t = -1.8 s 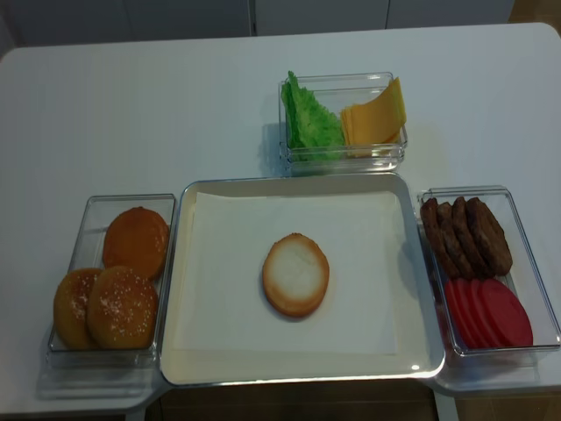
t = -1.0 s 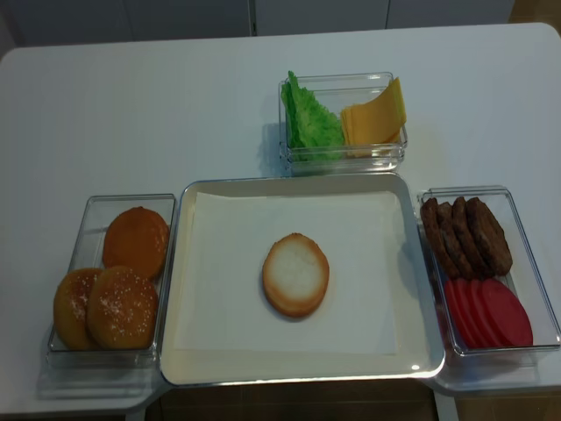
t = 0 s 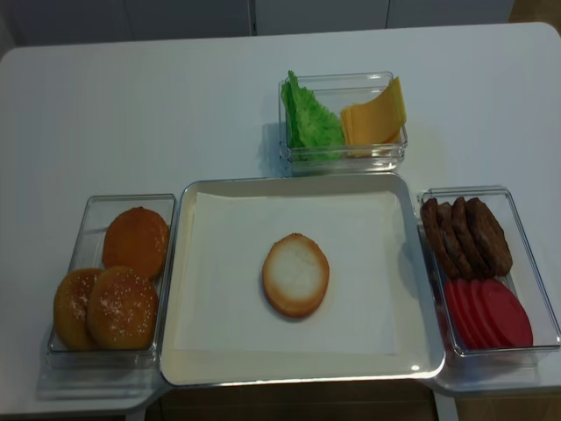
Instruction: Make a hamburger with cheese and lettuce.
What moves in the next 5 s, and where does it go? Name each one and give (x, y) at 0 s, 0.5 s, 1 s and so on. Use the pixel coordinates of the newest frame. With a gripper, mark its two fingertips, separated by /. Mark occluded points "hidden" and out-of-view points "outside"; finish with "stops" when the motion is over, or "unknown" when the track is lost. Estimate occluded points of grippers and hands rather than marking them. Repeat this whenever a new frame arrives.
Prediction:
green lettuce leaf: (306, 118) (306, 118) (306, 118) (306, 118) (306, 118) (306, 118) (306, 118) (306, 118) (306, 118) (303, 110) (300, 101)
black robot gripper: outside outside outside (488, 140)/(493, 118) (394, 77)/(397, 55) (309, 72)/(308, 47) (284, 76)/(285, 51) (286, 80)/(284, 56) (290, 85)/(286, 62) (291, 76)/(287, 58) (292, 65)/(288, 51)

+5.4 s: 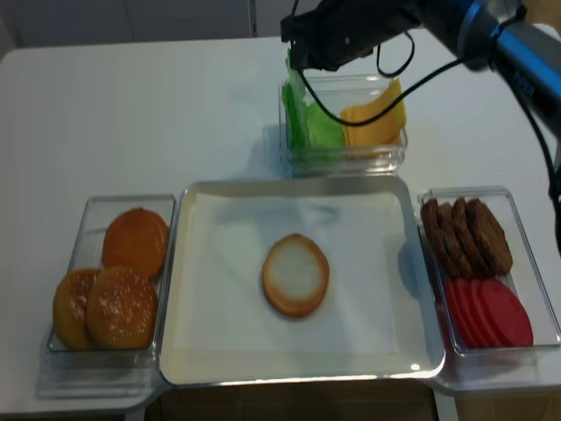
green lettuce leaf: (298, 95) (309, 130) (322, 173) (331, 210) (327, 222) (321, 237) (324, 236) (327, 234) (330, 232) (323, 236) (315, 240)
black robot gripper: (293, 57)/(288, 46) (303, 90)/(301, 79) (315, 131)/(314, 120) (323, 166)/(323, 155) (314, 180)/(312, 169) (310, 193)/(307, 184) (310, 194)/(307, 184) (311, 194)/(307, 185) (311, 195)/(308, 185) (306, 198)/(302, 187) (301, 202)/(296, 190)

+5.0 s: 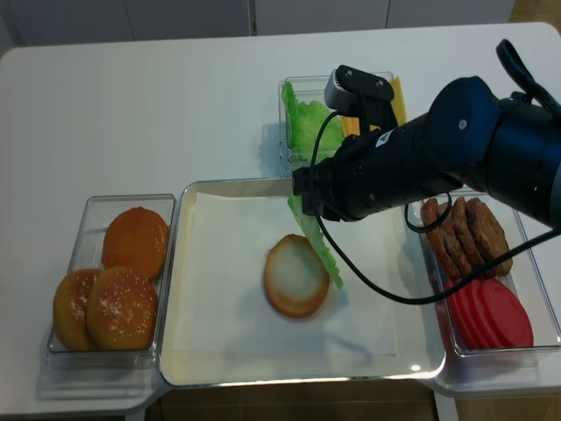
green lettuce leaf: (315, 240) (312, 244) (311, 250) (305, 260) (300, 265) stops
black robot gripper: (301, 203)/(295, 190) (300, 212)/(293, 190) (297, 219)/(290, 192) (290, 222)/(289, 192) (320, 223)/(315, 196) (409, 213)/(398, 188) (491, 215)/(485, 183) (545, 244)/(544, 215) outside outside outside

